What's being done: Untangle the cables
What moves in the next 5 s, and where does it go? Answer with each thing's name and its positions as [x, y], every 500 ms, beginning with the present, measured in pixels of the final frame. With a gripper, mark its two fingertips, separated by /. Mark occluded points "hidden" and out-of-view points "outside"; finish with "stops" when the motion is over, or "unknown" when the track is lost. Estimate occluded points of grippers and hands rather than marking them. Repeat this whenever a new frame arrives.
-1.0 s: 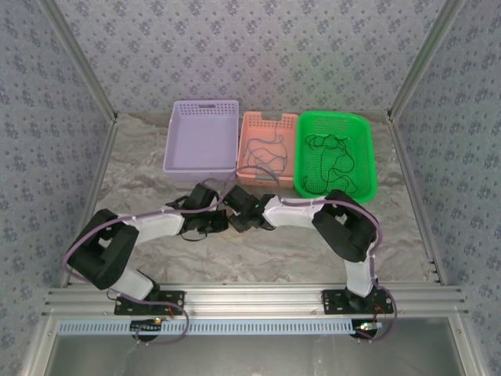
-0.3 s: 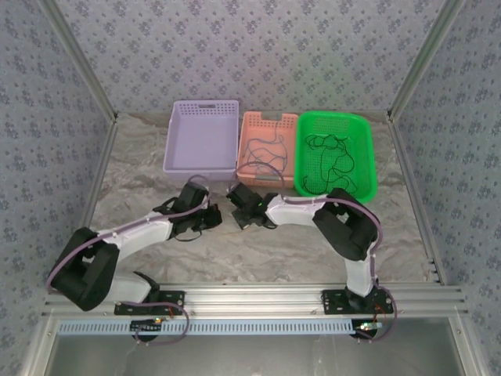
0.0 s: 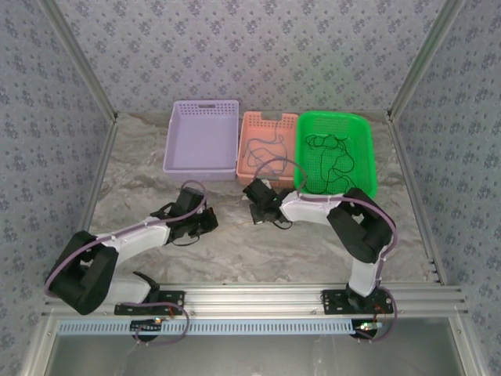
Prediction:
thin yellow cable: [233, 226] [231, 234] [240, 228] [248, 225] [250, 231] [253, 233] [260, 231] [264, 230] [254, 218] [238, 197] [221, 176]
robot's left gripper: [215, 222]/[215, 222] [206, 228]/[217, 220] [211, 195]/[222, 194] [235, 204]/[247, 210] [247, 207]/[257, 214] [253, 211]/[253, 211] [255, 203]/[263, 209] [257, 212]/[265, 219] [248, 206]/[248, 206] [227, 165]/[227, 165] [210, 151]/[210, 151]
robot's right gripper: [262, 211]/[263, 210] [264, 222]/[265, 222] [266, 218]/[266, 218] [271, 224]/[272, 223] [274, 229]/[274, 228] [279, 228]/[279, 228] [281, 226]/[282, 226] [283, 226]/[283, 226] [289, 229]/[290, 229] [273, 221]/[273, 221] [252, 219]/[252, 220]

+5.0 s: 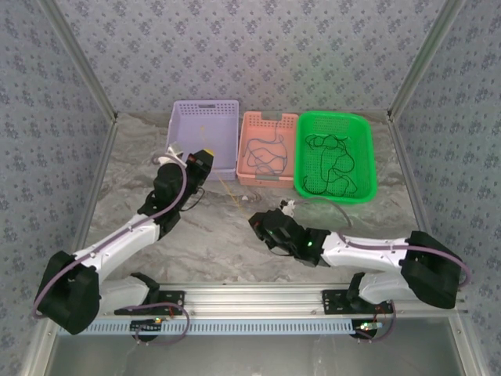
thin yellow cable: [221, 176] [199, 132] [203, 137] [207, 142] stops
robot's left gripper: [210, 151]/[210, 151] [193, 121]/[193, 121] [185, 101]/[185, 101] [199, 118]/[199, 118] [192, 130]/[206, 124] [165, 130]/[185, 121] [140, 190]/[166, 176] [127, 214]/[156, 203] [138, 196]/[166, 192] [136, 189]/[164, 184] [135, 182]/[161, 177]
robot's right gripper: [251, 219]/[252, 220] [253, 188]/[266, 198] [288, 186]/[304, 190] [291, 196]/[308, 200] [292, 196]/[309, 200] [291, 198]/[316, 199] [330, 194]/[360, 195] [338, 197]/[370, 201] [355, 187]/[383, 196] [343, 175]/[370, 179] [339, 167]/[366, 169]

